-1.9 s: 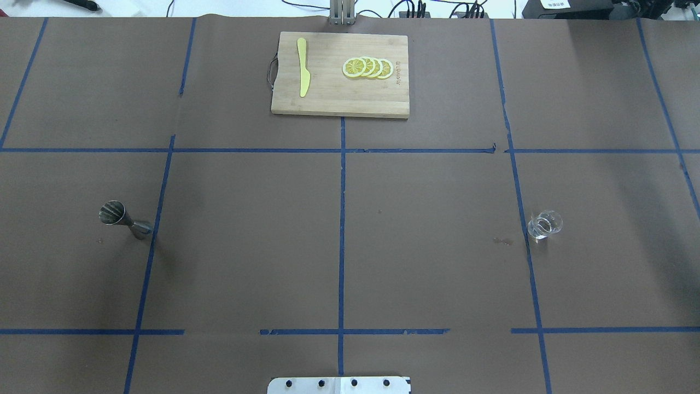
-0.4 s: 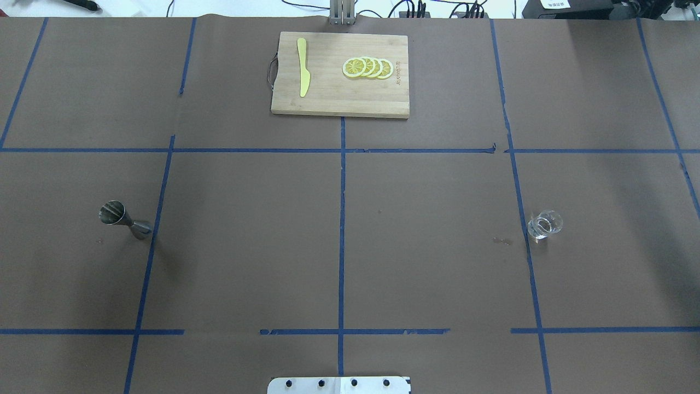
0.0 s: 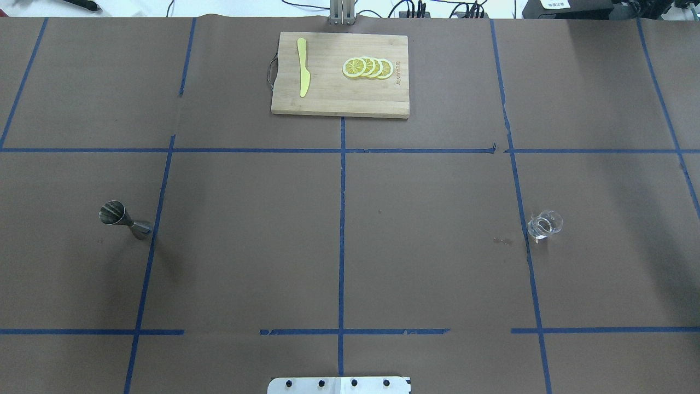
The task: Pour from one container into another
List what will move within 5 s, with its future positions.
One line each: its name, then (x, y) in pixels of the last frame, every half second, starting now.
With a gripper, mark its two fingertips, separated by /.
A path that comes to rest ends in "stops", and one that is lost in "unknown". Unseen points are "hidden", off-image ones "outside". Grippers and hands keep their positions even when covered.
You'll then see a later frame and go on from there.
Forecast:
robot's left gripper: outside outside (5, 103)/(35, 129) (36, 122)/(60, 151) (50, 143)/(72, 166) (49, 160)/(80, 182) (63, 183)/(96, 203) (76, 200)/(111, 219) (84, 207)/(122, 225) (99, 208)/(137, 225) (102, 210)/(140, 227)

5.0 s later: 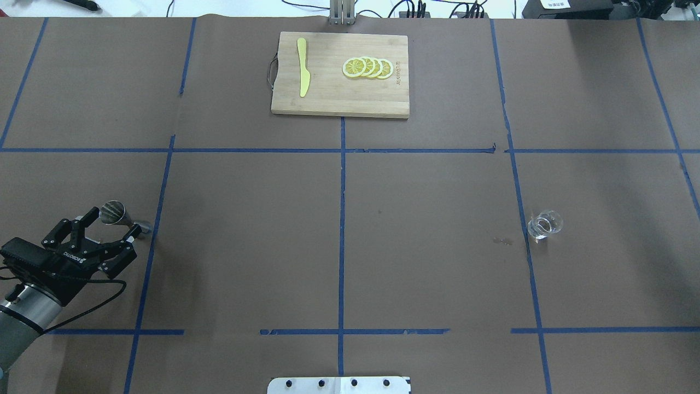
robot's left gripper: (102, 210)/(140, 226) (101, 213)/(139, 228) (110, 214)/(148, 229) (116, 215)/(154, 230) (117, 216)/(154, 230) (117, 218)/(153, 231) (116, 220)/(152, 230) (116, 220)/(152, 231) (119, 219)/(154, 229) (123, 218)/(154, 228) (122, 216)/(152, 224)

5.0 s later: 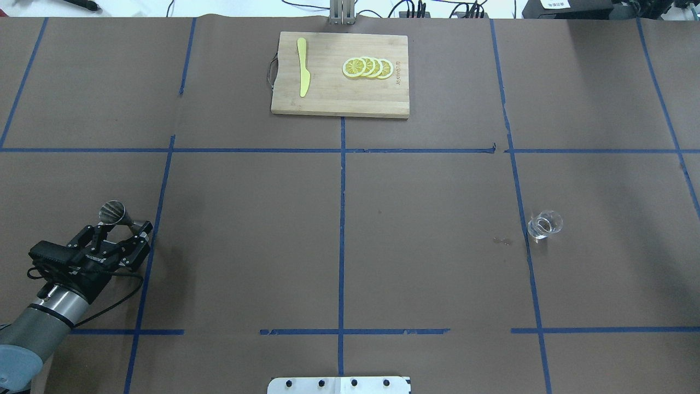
steel double-cone jigger: (125, 220) (125, 220) (125, 220) (124, 214) (124, 208) (161, 186) (210, 164) (258, 160) (277, 164) stops
robot's left gripper: (122, 216)/(152, 224) (123, 214)/(152, 221) (129, 212)/(149, 218) (135, 212)/(143, 214) (134, 205)/(142, 207) (156, 182)/(164, 185) (221, 160)/(230, 164) (272, 158)/(281, 162) (286, 162)/(295, 166) stops
robot's right gripper: outside outside outside outside outside outside outside (680, 148)/outside (587, 158)/(629, 149) (545, 184)/(589, 182) (533, 225)/(578, 223)

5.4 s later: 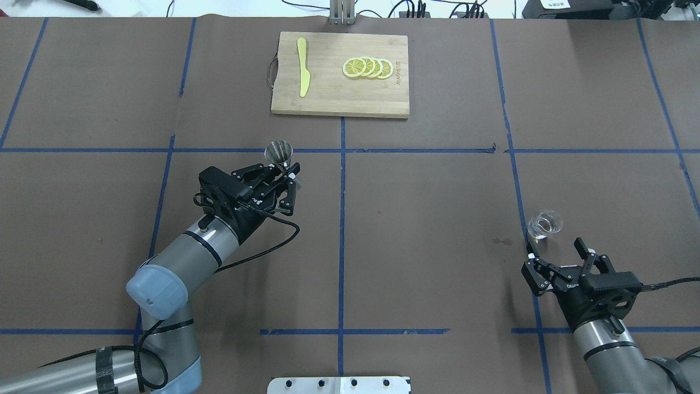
robot's right gripper: (530, 242)/(574, 239) (523, 245)/(565, 243) (523, 246)/(565, 245) (525, 245)/(567, 244) (529, 238)/(572, 238) (524, 233)/(566, 232) (524, 230)/(566, 230) (526, 229)/(568, 229) (514, 227)/(555, 226) (515, 226)/(554, 224) (520, 221)/(547, 220)

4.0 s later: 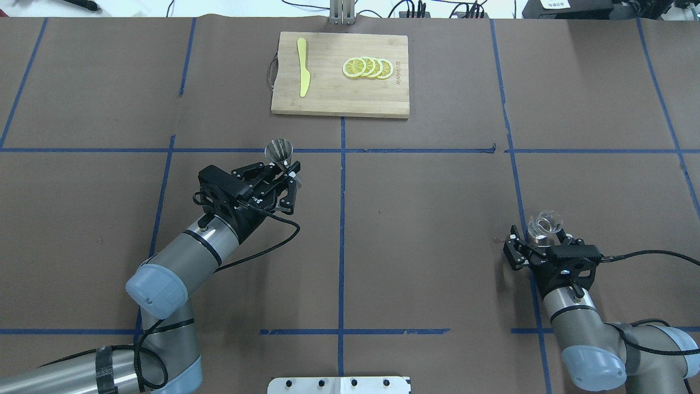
steel double-cone jigger: (283, 162) (283, 162) (283, 162) (283, 162) (283, 162) (283, 163) (288, 167) (295, 175) (303, 183) (310, 188) (311, 188)
small clear glass cup: (545, 225) (543, 223) (542, 220) (540, 218) (524, 209) (485, 201) (446, 195) (422, 190) (397, 185) (381, 179) (378, 173)
robot's left gripper: (292, 159)/(301, 164) (292, 159)/(301, 164) (292, 159)/(301, 164) (292, 159)/(301, 164) (292, 159)/(300, 164) (293, 160)/(301, 164) (293, 163)/(301, 168) (302, 177)/(310, 183) (308, 185)/(316, 191) (316, 186)/(323, 193) (317, 186)/(324, 193)
robot's right gripper: (514, 227)/(555, 226) (515, 226)/(554, 224) (521, 221)/(546, 219) (521, 214)/(542, 213) (506, 205)/(529, 202) (463, 199)/(486, 195) (415, 189)/(439, 185) (380, 184)/(405, 179) (373, 183)/(399, 178) (368, 182)/(394, 175) (366, 176)/(392, 168)

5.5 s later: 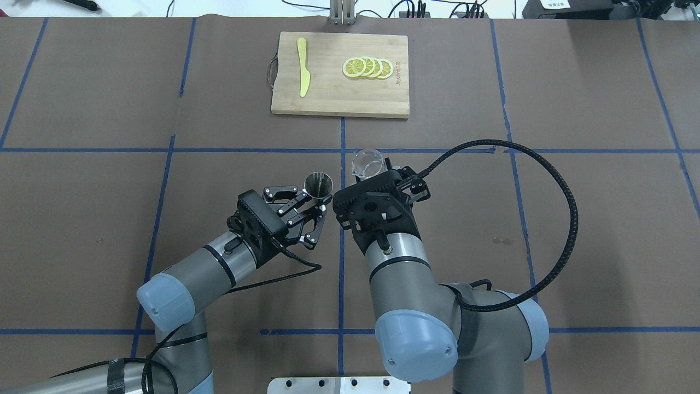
small clear glass cup: (369, 166) (356, 158) stops
robot's left gripper: (326, 189)/(333, 197) (333, 192)/(340, 200) (333, 192)/(340, 200) (338, 191)/(345, 199) (339, 190)/(347, 198) (339, 189)/(346, 197) (340, 188)/(347, 196) stops
robot's right gripper: (359, 171)/(385, 160) (350, 164)/(375, 152) (347, 160)/(371, 146) (350, 161)/(372, 146) (351, 161)/(373, 144) (358, 161)/(379, 143) stops

